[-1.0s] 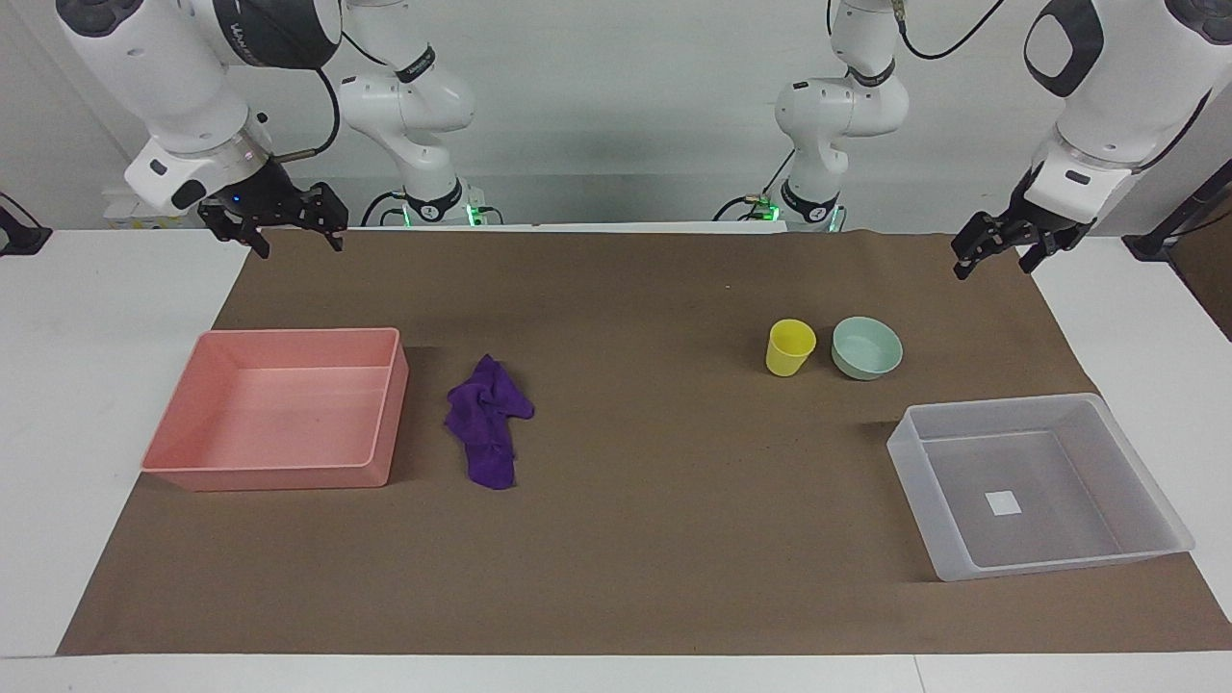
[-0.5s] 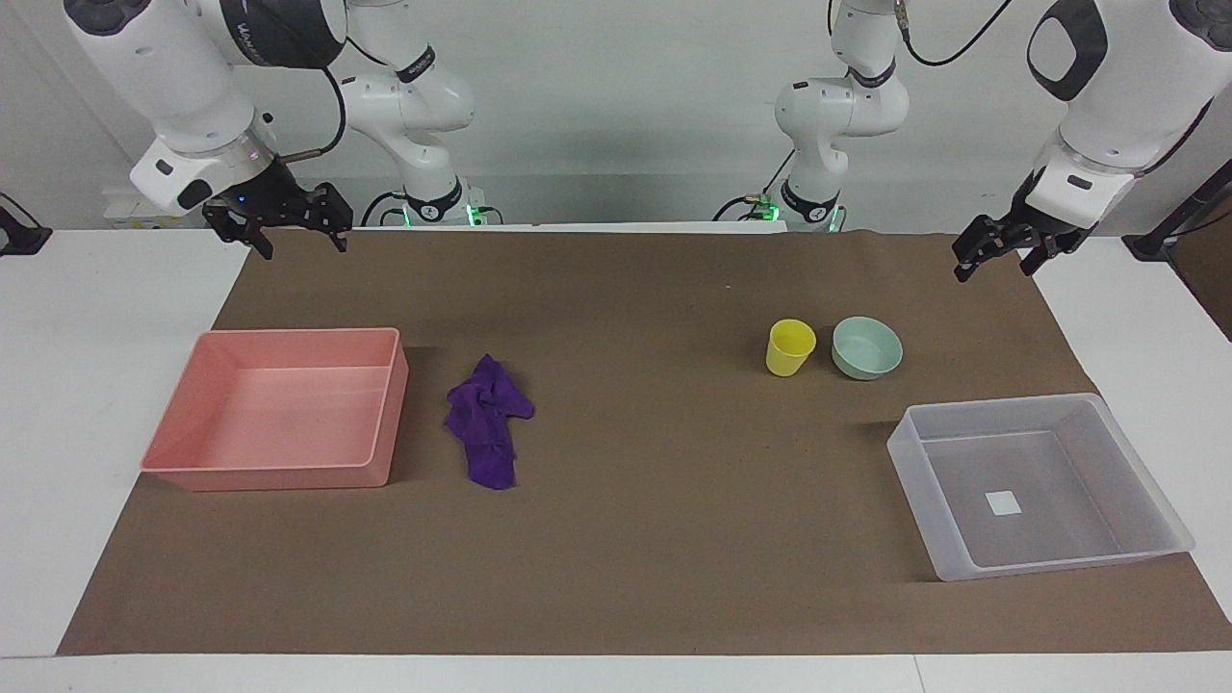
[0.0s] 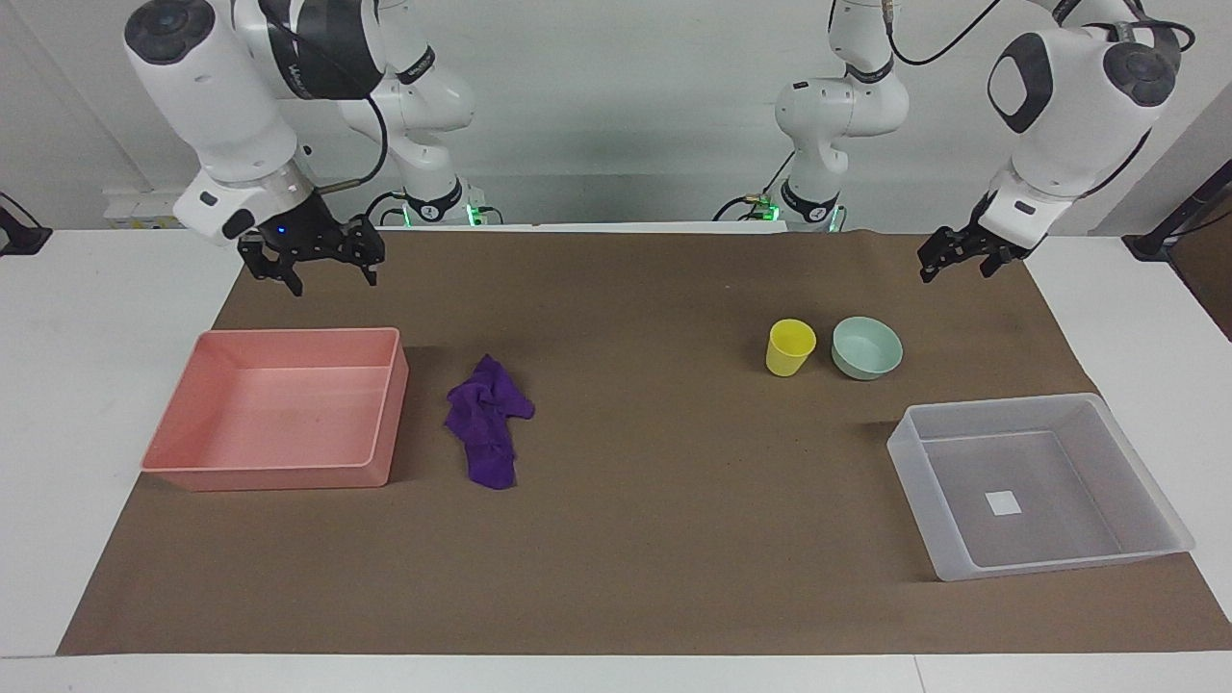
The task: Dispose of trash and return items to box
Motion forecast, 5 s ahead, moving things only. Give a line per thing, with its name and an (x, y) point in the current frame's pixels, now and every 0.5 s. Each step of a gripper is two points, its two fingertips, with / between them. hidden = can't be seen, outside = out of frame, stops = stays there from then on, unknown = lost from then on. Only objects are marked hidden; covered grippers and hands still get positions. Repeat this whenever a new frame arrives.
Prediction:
purple cloth: (489, 418) (489, 418) (488, 419) (485, 421) (483, 422) (432, 396) (335, 365) (326, 387) (333, 401) stops
pale green bowl: (866, 348) (866, 348) (865, 347) (863, 343) (864, 331) (923, 308) (991, 408) (981, 459) (974, 478) stops
robot's left gripper: (931, 277)/(986, 271) (884, 303)/(933, 298) (862, 336)/(906, 331) (870, 344)/(882, 342) (890, 332)/(892, 332) (954, 308)/(956, 307) (1017, 409)/(1019, 408) (1011, 462)/(1013, 461) (989, 473)/(1015, 464) (956, 383)/(1005, 368) (833, 350)/(879, 338)
robot's right gripper: (300, 289)/(369, 280) (385, 359)/(445, 347) (445, 407)/(499, 395) (466, 419)/(492, 413) (471, 414)/(478, 412) (420, 379)/(427, 379) (316, 347)/(324, 346) (303, 369)/(309, 369) (314, 386)/(334, 384) (287, 367)/(344, 361) (314, 321)/(378, 313)

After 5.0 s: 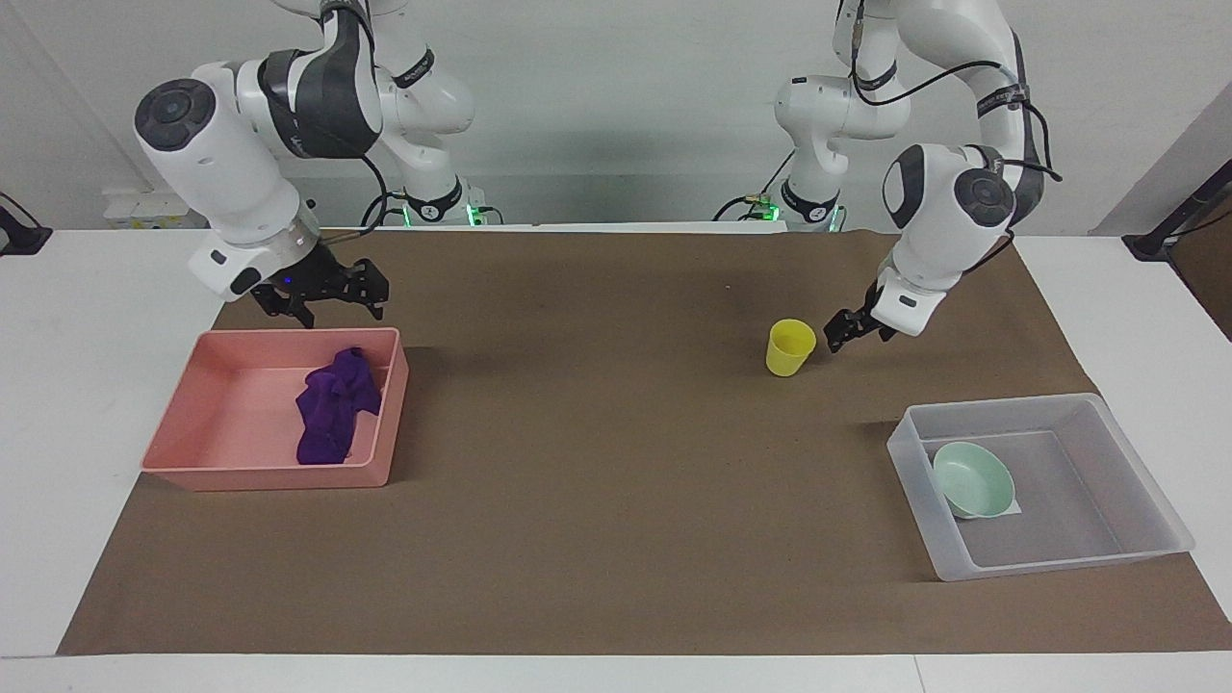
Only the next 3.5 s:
yellow cup: (789, 346) (789, 346) (791, 346) (808, 350) (956, 390) (984, 429) (963, 447) (964, 449)
robot's left gripper: (834, 349)/(881, 338) (796, 341)/(838, 330) (808, 341)/(814, 340) (821, 342)/(823, 341) (977, 374)/(979, 373) (1004, 418)/(1005, 417) (977, 436)/(986, 427) (992, 396)/(1031, 369)
robot's right gripper: (314, 322)/(378, 314) (301, 268)/(367, 262) (300, 255)/(367, 249) (301, 256)/(368, 249) (301, 260)/(368, 253) stops

